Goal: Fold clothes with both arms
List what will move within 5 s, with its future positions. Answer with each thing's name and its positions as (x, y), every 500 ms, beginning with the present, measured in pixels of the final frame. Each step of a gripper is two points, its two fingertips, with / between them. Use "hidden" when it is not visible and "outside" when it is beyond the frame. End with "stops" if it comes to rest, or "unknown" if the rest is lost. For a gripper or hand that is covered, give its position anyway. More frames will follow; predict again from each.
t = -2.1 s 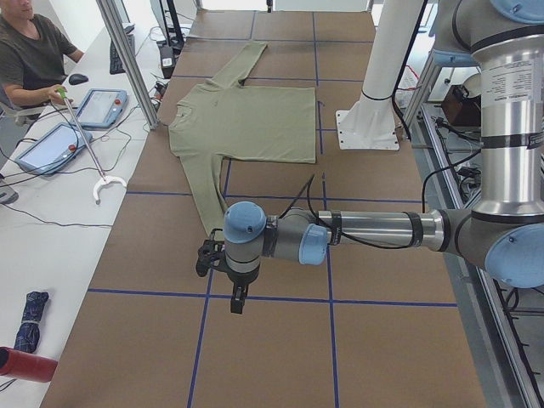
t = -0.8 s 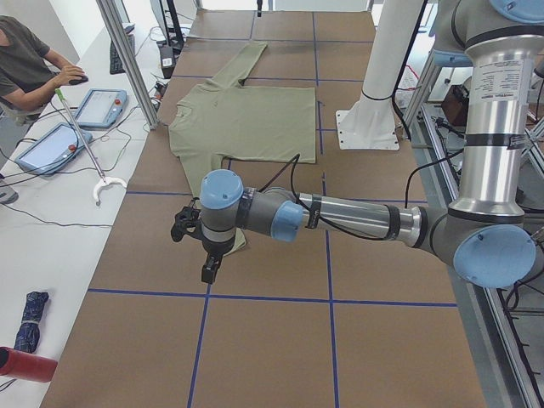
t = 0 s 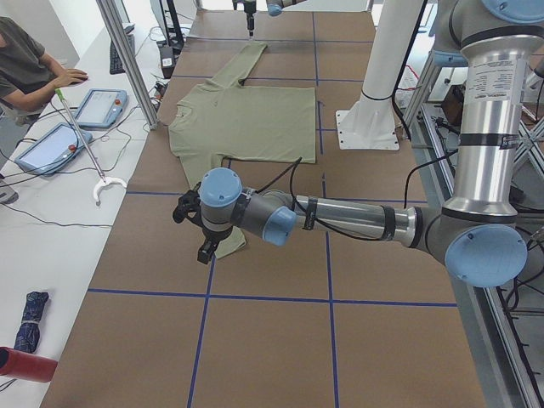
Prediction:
robot's right gripper: (252, 37)/(250, 31) (254, 41)/(252, 35) (256, 43)/(254, 36) (258, 45)/(256, 38) (258, 46)/(256, 39) (257, 44)/(257, 44) (256, 44)/(256, 44) (247, 44)/(247, 43) (226, 58)/(226, 57) (216, 82)/(216, 81) (228, 115)/(228, 115)

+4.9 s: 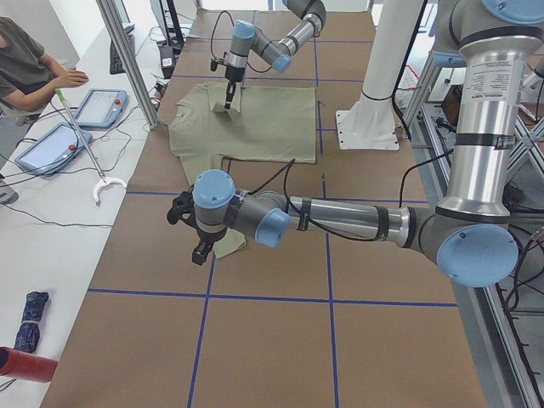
robot's left gripper: (203, 258)/(218, 233) (203, 260)/(218, 234) (202, 261)/(217, 235) (203, 258)/(217, 232) (215, 249)/(221, 224) (233, 245)/(232, 223) (235, 256)/(232, 234) (233, 258)/(231, 237) (232, 258)/(230, 237) (234, 257)/(232, 237) (233, 252)/(233, 239)
robot's right gripper: (226, 109)/(226, 108) (228, 123)/(228, 123) (227, 139)/(228, 134) (228, 137)/(231, 127) (233, 103)/(238, 93) (236, 70)/(238, 60) (242, 55)/(242, 47) stops

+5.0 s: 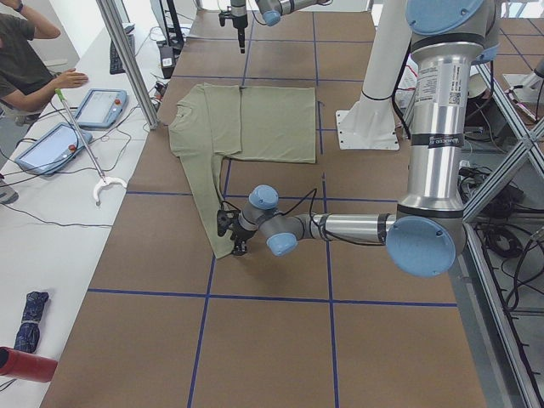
robot's left gripper: (233, 252)/(233, 239) (232, 244)/(232, 242) (229, 223)/(229, 222) (212, 170)/(212, 169) (208, 118)/(208, 117) (235, 75)/(235, 74) (247, 74)/(247, 73) (261, 71)/(260, 66) (260, 79)/(259, 63) (249, 95)/(251, 79) (251, 117)/(254, 101)
robot's right gripper: (243, 54)/(243, 45) (243, 54)/(243, 45) (245, 51)/(244, 43) (253, 44)/(254, 36) (260, 38)/(261, 31) (261, 35)/(263, 28) (261, 35)/(263, 27) (261, 35)/(263, 28) (260, 35)/(262, 28) (262, 45)/(265, 38) (279, 63)/(282, 56)

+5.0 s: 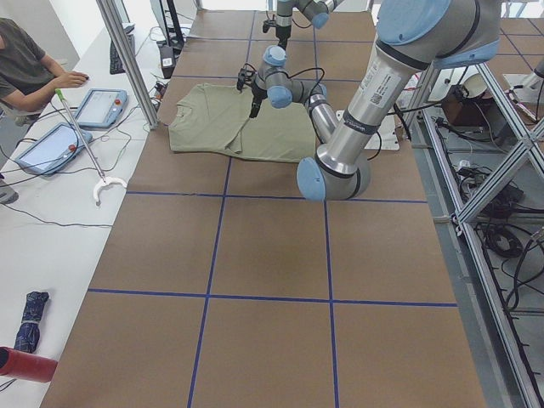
robot's left gripper: (251, 118)/(255, 102) (260, 133)/(266, 117) (262, 134)/(268, 118) (262, 133)/(268, 117) (262, 133)/(268, 117) (262, 132)/(268, 116) (262, 133)/(268, 117) (276, 141)/(279, 125) (307, 154)/(305, 138) (312, 159)/(310, 144) (311, 162)/(308, 148)
robot's right gripper: (280, 64)/(283, 56) (302, 83)/(304, 74) (310, 90)/(312, 80) (312, 93)/(313, 83) (312, 93)/(313, 85) (313, 92)/(313, 88) (312, 90)/(313, 90) (311, 87)/(311, 87) stops

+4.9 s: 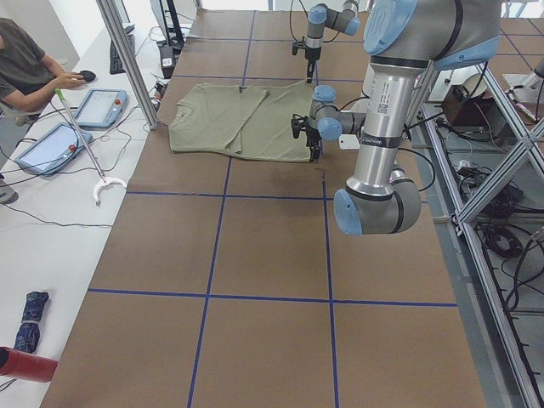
olive green long-sleeve shirt: (243, 122) (243, 122) (243, 122) (245, 122) (252, 120) (260, 122) (268, 125) (262, 125) (254, 125) (246, 126) (243, 126)
black computer mouse: (86, 76) (82, 75) (80, 74) (82, 73) (84, 74) (84, 74) (85, 74) (81, 73) (76, 71) (72, 69) hidden
robot's left gripper: (311, 162)/(308, 147) (310, 164)/(308, 152) (310, 164)/(308, 157) (310, 159)/(310, 159) (319, 149)/(319, 149) (346, 141)/(346, 140) (344, 137)/(344, 137) (295, 130)/(295, 130) (251, 135)/(251, 135) (228, 144)/(228, 144) (216, 154)/(216, 153)
robot's right gripper: (309, 84)/(309, 84) (308, 83)/(308, 83) (308, 83)/(308, 83) (307, 82)/(308, 82) (312, 79)/(312, 79) (332, 68)/(332, 68) (328, 65)/(328, 65) (288, 62)/(288, 62) (254, 69)/(255, 69) (234, 73)/(234, 72) (227, 78)/(228, 78)

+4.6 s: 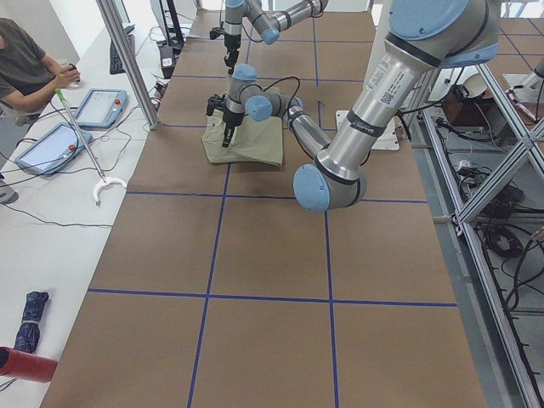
olive green long-sleeve shirt: (244, 126) (243, 126) (242, 127) (242, 127) (242, 128) (242, 129) (242, 129) (242, 129) (246, 128) (253, 125) (278, 113)
robot's left gripper: (225, 146)/(225, 146) (214, 155)/(214, 155) (211, 155)/(212, 154) (212, 153)/(212, 152) (211, 156)/(214, 144) (212, 149)/(216, 134) (215, 148)/(219, 134) (216, 148)/(219, 134) (216, 148)/(219, 134) (216, 147)/(219, 132) (220, 147)/(223, 132)
robot's right gripper: (231, 74)/(231, 74) (227, 78)/(227, 78) (226, 79)/(226, 79) (226, 80)/(227, 79) (226, 82)/(231, 76) (254, 89)/(259, 81) (269, 93)/(273, 84) (272, 94)/(274, 87) (274, 92)/(275, 92) (289, 90)/(289, 90) (328, 82)/(328, 82)

